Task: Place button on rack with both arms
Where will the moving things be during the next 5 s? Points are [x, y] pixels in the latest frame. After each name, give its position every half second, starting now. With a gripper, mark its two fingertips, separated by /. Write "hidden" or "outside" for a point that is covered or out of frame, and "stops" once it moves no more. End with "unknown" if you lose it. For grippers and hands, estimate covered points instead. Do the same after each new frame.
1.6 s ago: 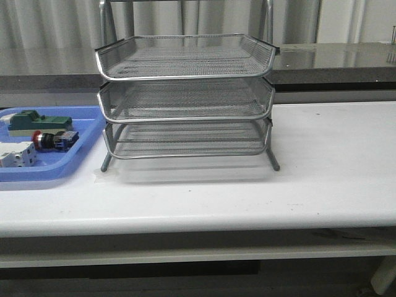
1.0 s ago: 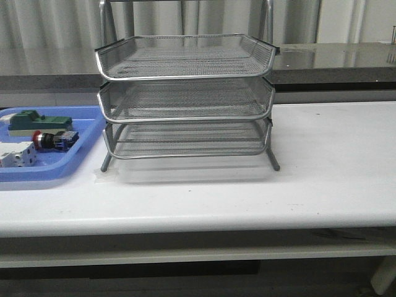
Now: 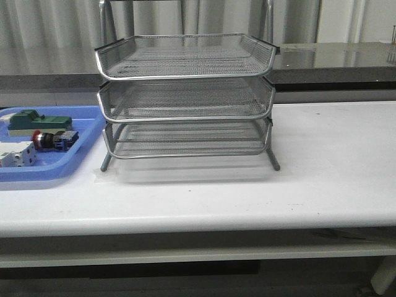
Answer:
silver mesh rack tray: [186, 99] [186, 99] [186, 99] [186, 99] [186, 99] [186, 99] [185, 98] [185, 107] [184, 117] [183, 124] [183, 125]
robot's right gripper: outside outside [371, 88]/outside [291, 84]/[315, 100] [252, 99]/[271, 114] [245, 108]/[257, 118] [245, 108]/[255, 117] [254, 125]/[265, 134] [277, 148]/[289, 158] [276, 125]/[310, 149] [311, 123]/[349, 137]

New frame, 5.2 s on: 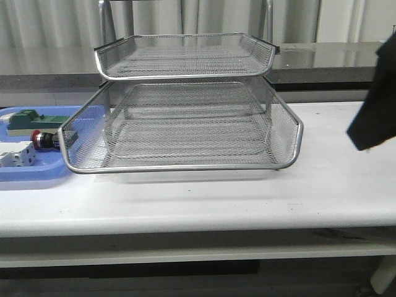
robot's left gripper: outside outside outside outside outside outside outside outside outside [13, 90]/[28, 110] [42, 115]/[53, 134]
robot's right gripper: [365, 131]/outside outside outside outside stops

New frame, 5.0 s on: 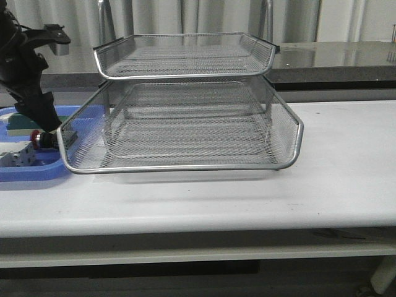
red-capped push button switch: [55, 140] [55, 140] [55, 138] [56, 128] [40, 92] [20, 50] [27, 16] [102, 35] [178, 91] [179, 113] [178, 124]
robot's left gripper: [42, 115]/[53, 134] [50, 140]/[59, 159] [55, 145]/[64, 162] [60, 142]/[64, 150] [52, 101]/[57, 106] [28, 58]/[37, 63] outside [118, 40]/[124, 43] [186, 108]/[194, 115] [183, 119]/[191, 128] [180, 131]/[191, 145]

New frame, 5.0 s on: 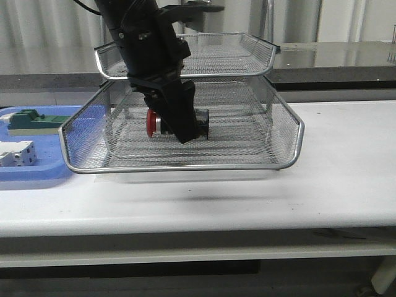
robot's left gripper: [180, 131]/[191, 145] [181, 94]/[197, 104] outside outside outside outside outside outside outside stops
robot's right gripper: outside outside outside outside outside outside outside outside outside outside [338, 187]/[338, 187]

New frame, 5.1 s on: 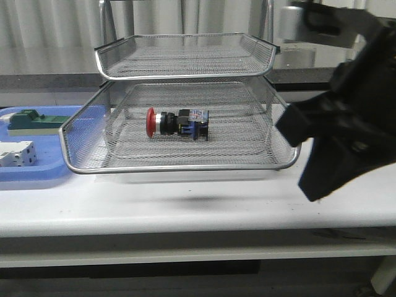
red-capped push button switch: [178, 124] [178, 124] [180, 110] [182, 96] [182, 93] stops
silver mesh rack tray: [183, 125] [183, 125] [185, 114] [186, 101] [186, 98] stops
robot's right gripper: [312, 188]/[312, 188] [216, 205]/[216, 205] [208, 178]/[208, 178] [226, 132]/[226, 132] [233, 128]/[233, 128] [278, 70]/[278, 70] outside outside outside outside outside

